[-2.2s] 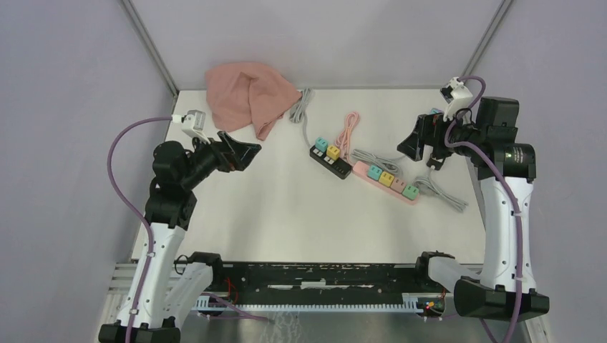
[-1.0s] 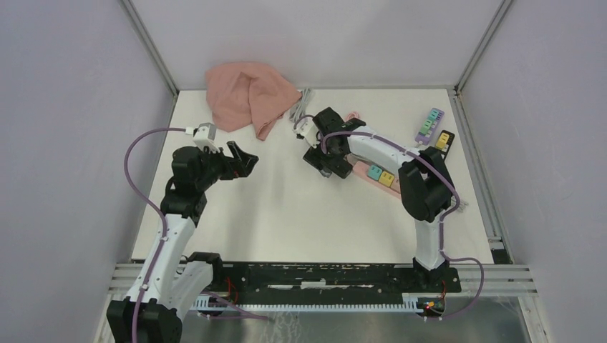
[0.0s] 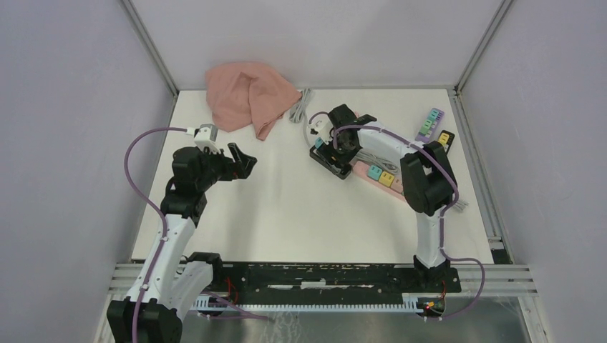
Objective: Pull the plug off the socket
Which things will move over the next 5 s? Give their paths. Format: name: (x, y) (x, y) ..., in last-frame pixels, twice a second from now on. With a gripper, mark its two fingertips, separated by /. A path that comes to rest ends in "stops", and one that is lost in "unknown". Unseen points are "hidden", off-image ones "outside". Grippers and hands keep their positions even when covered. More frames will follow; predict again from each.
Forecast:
black power strip: (331, 162) (332, 169) (340, 193) (352, 217) stops
teal plug: (321, 144) (321, 151) (327, 179) (337, 209) stops
grey coiled power cord: (301, 106) (301, 112) (302, 139) (299, 169) stops
robot's left gripper: (233, 159)/(255, 159) (236, 159)/(257, 160) (253, 156)/(269, 159) (292, 177)/(305, 190) (298, 183)/(309, 202) (291, 175)/(307, 194) (300, 175)/(313, 198) (326, 201)/(329, 222) (334, 203)/(337, 220) stops
robot's right gripper: (334, 172)/(345, 160) (337, 171)/(343, 165) (350, 203)/(353, 192) (369, 225)/(366, 212) (371, 226)/(367, 207) (373, 218)/(370, 197) (369, 213)/(362, 188) (364, 217)/(359, 195) stops

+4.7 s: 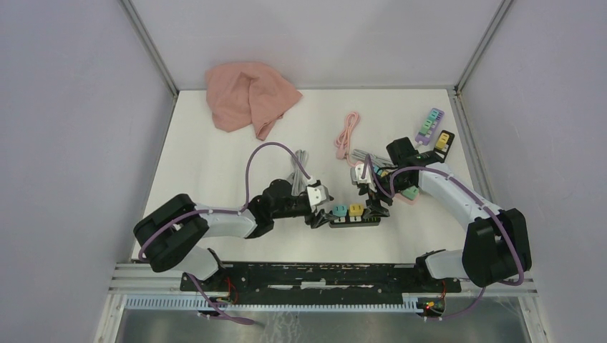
robot's left gripper: (334, 200)/(338, 217) (335, 200)/(339, 215) (337, 202)/(342, 219) (342, 201)/(346, 216) (344, 207)/(345, 214) stops
robot's right gripper: (363, 216)/(359, 194) (363, 216)/(359, 194) (363, 217)/(359, 195) (361, 218)/(357, 196) (354, 213)/(352, 200) (352, 213)/(351, 205) (354, 214)/(352, 207) (355, 212)/(353, 205) (352, 213)/(351, 205) (352, 217)/(350, 210) (356, 213)/(354, 205)

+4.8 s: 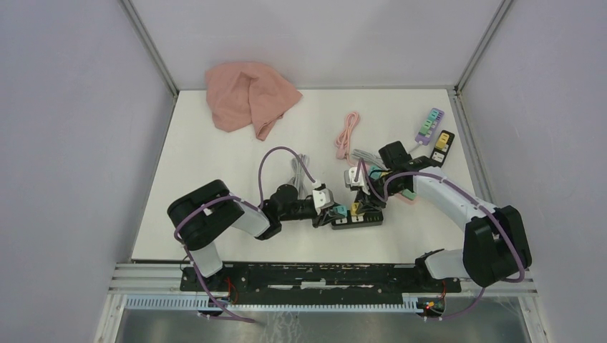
yellow plug: (358, 208) (354, 212) (357, 210) (360, 208) (362, 206) (361, 206) (358, 197) (355, 194) (351, 188) (348, 182) hidden
robot's left gripper: (342, 207)/(344, 215) (341, 211)/(342, 218) (342, 211)/(343, 217) (340, 211)/(342, 218) (335, 202)/(340, 222) (324, 186)/(337, 208) (320, 179)/(337, 196) (319, 179)/(337, 193) (321, 177)/(338, 190) (332, 177)/(356, 188) (339, 179)/(356, 188)
robot's right gripper: (356, 211)/(355, 204) (352, 216)/(351, 208) (353, 216)/(351, 209) (358, 210)/(357, 203) (361, 207)/(360, 200) (360, 205)/(359, 199) (357, 196)/(357, 190) (355, 190)/(355, 186) (351, 184)/(352, 181) (348, 179)/(350, 179) (348, 178)/(350, 179)

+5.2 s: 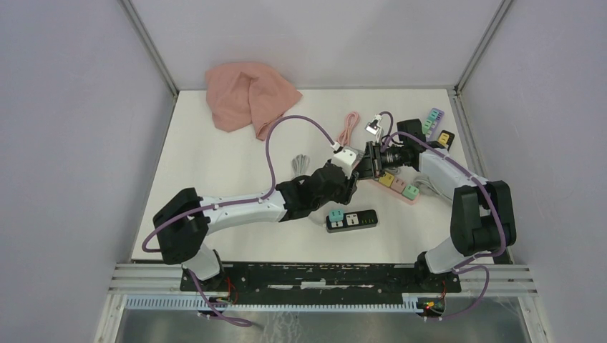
yellow plug: hidden hidden (288, 165) hidden hidden hidden hidden hidden hidden (256, 167) (256, 167)
robot's left gripper: (344, 181)/(355, 187) (326, 184)/(337, 190) (277, 166)/(289, 166) (255, 168)/(265, 164) (252, 172)/(262, 167) (250, 171)/(262, 164) (246, 165)/(265, 154) (283, 154)/(295, 155) (317, 176)/(326, 200) (310, 189)/(318, 213) (310, 202)/(318, 226)
robot's right gripper: (348, 178)/(350, 178) (349, 183)/(354, 179) (355, 190)/(358, 182) (356, 190)/(359, 182) (356, 190)/(358, 182) (356, 190)/(358, 182) (360, 192)/(361, 182) (371, 202)/(368, 186) (376, 214)/(370, 190) (376, 219)/(369, 191) (370, 230)/(362, 203)

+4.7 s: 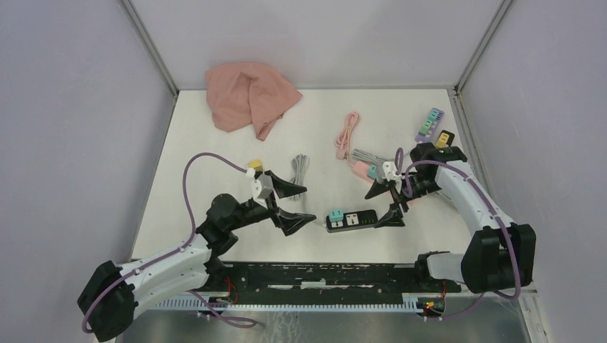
black power strip: (352, 221) (352, 221) (352, 221) (350, 221) (348, 221) (346, 217) (343, 208) (346, 188) (350, 172) (351, 165) (352, 163)
teal plug: (336, 216) (336, 216) (335, 216) (333, 217) (331, 217) (327, 215) (321, 208) (323, 191) (328, 177) (329, 172) (330, 171)
grey coiled power cord: (298, 177) (298, 177) (298, 177) (298, 178) (298, 180) (298, 183) (299, 187) (301, 188) (304, 191) (310, 198) (312, 200)
robot's left gripper: (307, 189)/(316, 215) (323, 200)/(329, 224) (337, 207)/(341, 224) (339, 213)/(340, 220) (333, 213)/(335, 220) (331, 214)/(333, 221) (323, 206)/(326, 213) (324, 187)/(327, 192) (331, 177)/(334, 180) (332, 171)/(334, 172) (334, 170)/(335, 171)
robot's right gripper: (373, 225)/(365, 198) (370, 228)/(362, 202) (370, 226)/(363, 200) (370, 227)/(362, 201) (365, 228)/(358, 201) (361, 226)/(356, 200) (363, 207)/(360, 183) (349, 200)/(350, 182) (340, 177)/(342, 167) stops

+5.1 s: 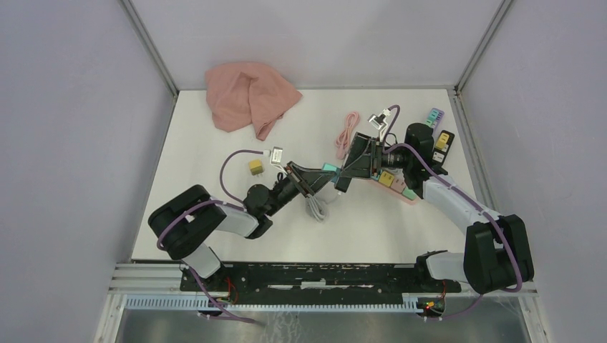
black power strip: (352, 163) (349, 168) (346, 169) (344, 168) (342, 167) (343, 161) (345, 152) (348, 148) (352, 158) (355, 167) (355, 167)
teal plug: (331, 171) (328, 176) (325, 177) (323, 176) (321, 175) (313, 168) (300, 157) (284, 153) (277, 169) (270, 183) hidden
robot's left gripper: (333, 170)/(335, 171) (330, 171)/(331, 172) (327, 175)/(328, 175) (325, 173)/(326, 174) (324, 174)/(324, 173) (322, 171)/(322, 170) (320, 164)/(320, 164) (291, 146)/(290, 146) (281, 160)/(285, 159) (267, 185)/(274, 184) (263, 187)/(269, 186)
robot's right gripper: (339, 174)/(340, 170) (337, 176)/(337, 172) (336, 180)/(337, 176) (333, 179)/(334, 174) (333, 179)/(334, 175) (333, 174)/(333, 171) (331, 169)/(332, 164) (337, 161)/(337, 156) (345, 180)/(346, 171) stops

